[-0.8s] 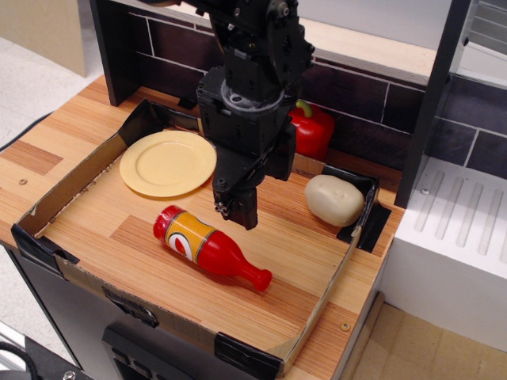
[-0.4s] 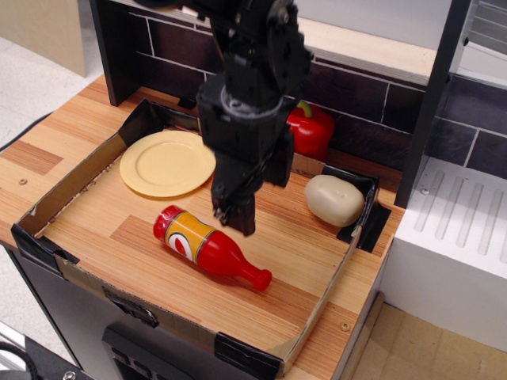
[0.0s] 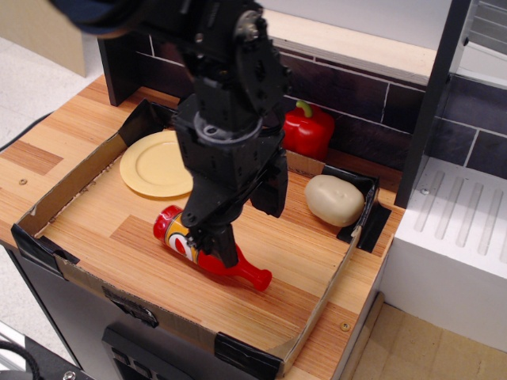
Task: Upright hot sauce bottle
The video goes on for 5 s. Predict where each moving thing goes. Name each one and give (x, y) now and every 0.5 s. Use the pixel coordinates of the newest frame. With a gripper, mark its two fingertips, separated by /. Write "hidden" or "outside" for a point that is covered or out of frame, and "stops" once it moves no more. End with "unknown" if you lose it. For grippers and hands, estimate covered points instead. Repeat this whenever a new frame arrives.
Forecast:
red hot sauce bottle: (210, 248) (210, 248) (210, 248) (213, 251) (208, 239) (219, 243) (230, 247) (239, 255) (243, 255) (236, 240) (226, 226)
black robot gripper: (229, 265)/(274, 215) (234, 294)/(278, 245) (238, 319)/(283, 272) (252, 316)/(278, 292) (250, 296)/(271, 279) (256, 280)/(281, 261) (259, 268)/(286, 249) (257, 260)/(285, 243) (250, 248)/(280, 233) (230, 224)/(265, 208) (201, 209)/(261, 184)

